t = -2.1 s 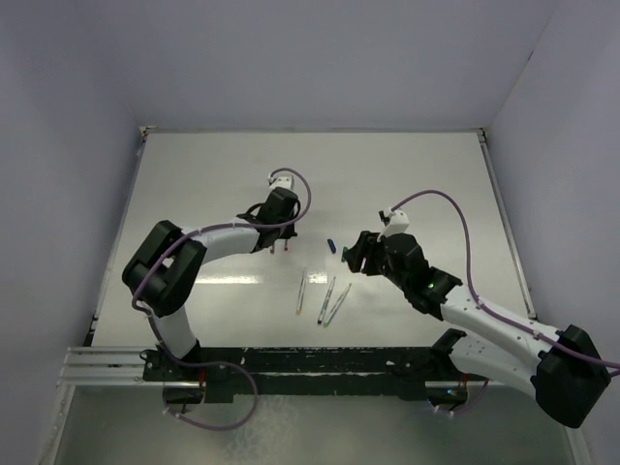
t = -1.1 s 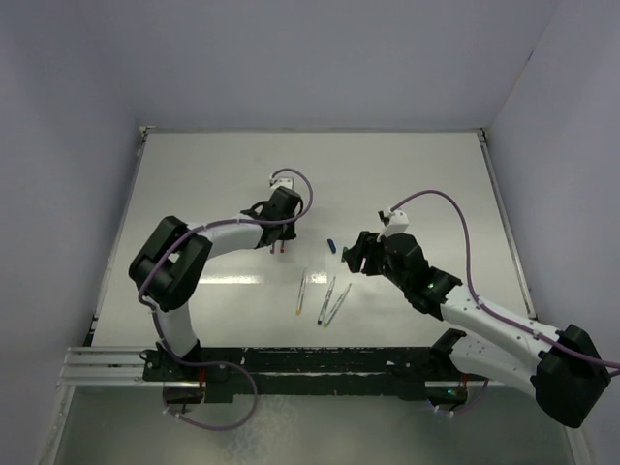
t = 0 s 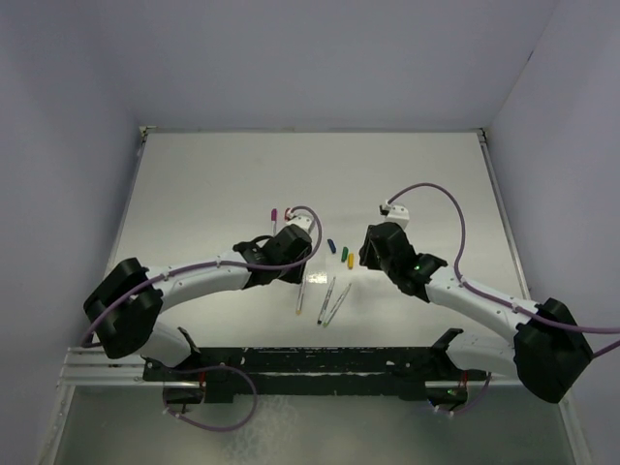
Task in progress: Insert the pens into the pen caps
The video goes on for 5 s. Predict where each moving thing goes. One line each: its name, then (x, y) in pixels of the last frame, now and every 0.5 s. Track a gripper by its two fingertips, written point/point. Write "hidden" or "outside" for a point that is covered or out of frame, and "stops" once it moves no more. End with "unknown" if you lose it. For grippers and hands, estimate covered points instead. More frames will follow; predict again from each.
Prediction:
robot's left gripper: (292, 270)/(302, 273) (298, 279)/(308, 283) (298, 286)/(308, 290) (298, 289)/(304, 292) (301, 290)/(302, 291) (297, 292)/(298, 292) (299, 279)/(300, 280) stops
robot's right gripper: (361, 250)/(370, 251) (360, 250)/(368, 251) (360, 248)/(367, 249) (360, 247)/(368, 248) (361, 247)/(368, 248) (364, 259)/(369, 260) (355, 256)/(364, 257) (351, 258)/(360, 258) stops

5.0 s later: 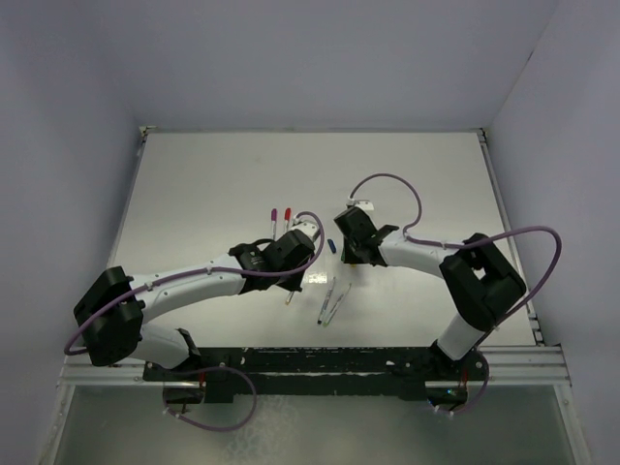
white pen with yellow end: (296, 284) (296, 284) (296, 284) (297, 284) (301, 280) (315, 276) (335, 269) (341, 263) stops
yellow pen cap: (351, 261) (351, 261) hidden hidden hidden hidden (355, 236) (353, 227) stops
robot's left gripper: (298, 280)/(300, 280) (298, 280)/(300, 280) (298, 280)/(300, 280) (299, 280)/(300, 280) (301, 277)/(302, 278) (315, 276)/(316, 277) (340, 265)/(342, 266) stops
robot's right gripper: (350, 258)/(356, 257) (348, 257)/(352, 257) (343, 259)/(351, 258) (349, 260)/(349, 260) (360, 263)/(360, 263) (363, 233)/(363, 233) (355, 223)/(355, 223) stops

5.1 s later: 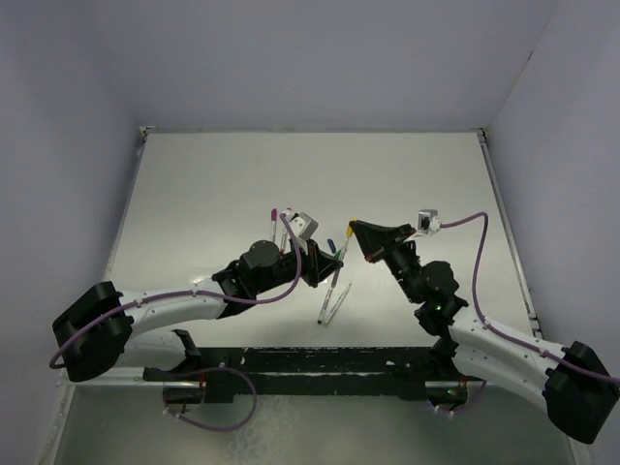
white pen with yellow end: (340, 262) (340, 262) (338, 261) (336, 258) (332, 255) (325, 253) (319, 244) (312, 244) (304, 238) (300, 232) (299, 231)
yellow pen cap: (350, 229) (348, 230) (345, 233) (341, 235) (337, 232) (330, 232) (323, 221) (315, 222) hidden hidden hidden
robot's left gripper: (341, 261)/(342, 262) (341, 260)/(342, 261) (339, 260)/(341, 261) (338, 255)/(339, 256) (332, 251)/(333, 251) (326, 249)/(327, 249) (322, 250)/(323, 251) (310, 248)/(311, 248) (305, 235)/(307, 235) (299, 230)/(301, 230) (295, 227)/(304, 228)
robot's right gripper: (353, 221)/(353, 221) (350, 223)/(350, 223) (347, 225)/(347, 225) (342, 229)/(342, 229) (337, 227)/(337, 227) (331, 228)/(331, 228) (327, 229)/(329, 229) (338, 219)/(352, 217) (354, 234)/(370, 234) (358, 241)/(374, 241) (358, 242)/(373, 242)

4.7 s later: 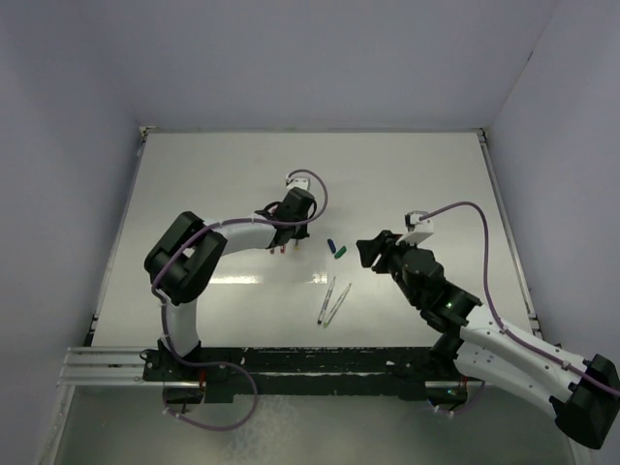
white pen with blue end: (326, 300) (326, 300) (326, 300) (326, 300) (326, 300) (326, 300) (324, 299) hidden hidden (322, 300) (308, 310)
robot's left gripper: (298, 228)/(301, 229) (294, 227)/(303, 229) (298, 216)/(308, 218) (311, 273)/(322, 279) (316, 289)/(328, 296) (317, 295)/(329, 303) (315, 297)/(325, 304) (309, 299)/(316, 303) (314, 297)/(321, 301) (317, 301)/(319, 303) (314, 307)/(314, 307)
robot's right gripper: (358, 241)/(374, 241) (358, 242)/(373, 242) (360, 243)/(374, 243) (369, 239)/(381, 240) (370, 237)/(383, 239) (368, 237)/(380, 238) (368, 236)/(379, 237) (367, 235)/(379, 237) (366, 235)/(378, 237) (367, 234)/(379, 236) (368, 227)/(374, 228)

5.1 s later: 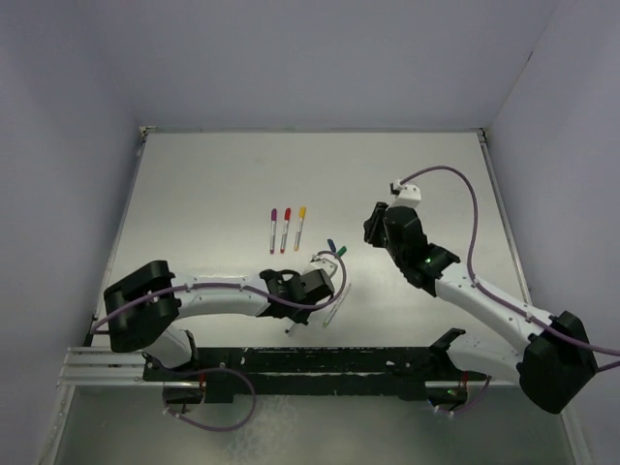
white pen with blue end: (304, 313) (292, 297) (284, 294) (287, 292) (289, 291) (289, 291) (289, 290) (296, 283) (314, 267) (328, 256) (328, 257)
blue pen cap: (331, 246) (331, 246) (331, 246) hidden hidden hidden hidden hidden hidden (337, 216) (335, 214)
robot's left gripper: (302, 312)/(302, 312) (293, 296)/(293, 296) (286, 293)/(286, 293) (289, 293)/(289, 293) (290, 291)/(290, 291) (290, 291)/(290, 291) (290, 291)/(290, 291) (297, 283)/(297, 283) (316, 262)/(316, 262) (328, 258)/(328, 258) (330, 258)/(330, 258)
robot's right gripper: (366, 223)/(374, 223) (337, 232)/(347, 229) (325, 238)/(334, 234) (328, 243)/(336, 240) (325, 242)/(331, 239) (326, 243)/(333, 241) (330, 243)/(330, 243) (328, 232)/(328, 232) (332, 220)/(332, 220) (338, 209)/(338, 209) (336, 209)/(336, 209)

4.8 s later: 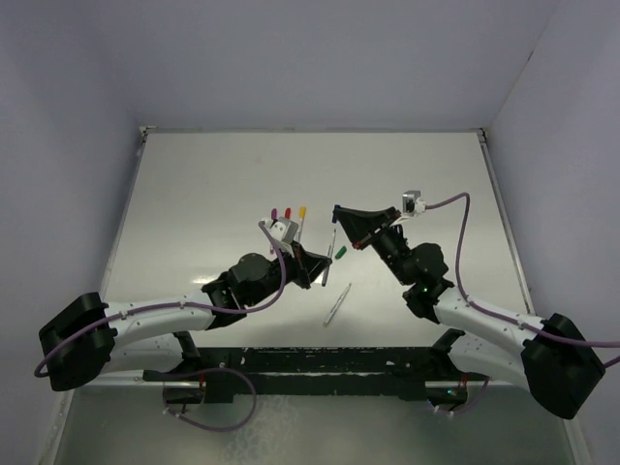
white pen with blue end: (328, 257) (326, 257) (325, 256) (325, 256) (326, 256) (326, 255) (326, 254) (323, 253) (319, 255) (315, 255) (310, 256)
blue pen cap: (335, 214) (335, 215) (334, 215) (333, 216) (333, 218) (333, 220) (332, 222) (327, 227) (321, 233) (317, 234) (311, 234)
robot's left gripper: (330, 258)/(330, 258) (326, 260)/(326, 260) (326, 258)/(326, 258) (326, 258)/(326, 258) (326, 257)/(326, 257) (326, 258)/(326, 258) (326, 258)/(326, 258) (325, 256)/(325, 256) (320, 255)/(320, 255) (315, 255)/(315, 255) (310, 253)/(310, 253)
robot's right gripper: (337, 209)/(337, 209) (336, 209)/(336, 209) (334, 210)/(334, 210) (334, 211)/(334, 211) (334, 214)/(334, 214) (335, 215)/(335, 215) (334, 216)/(334, 216) (329, 220)/(329, 220) (321, 229)/(321, 229) (314, 233)/(314, 233) (309, 234)/(309, 234)

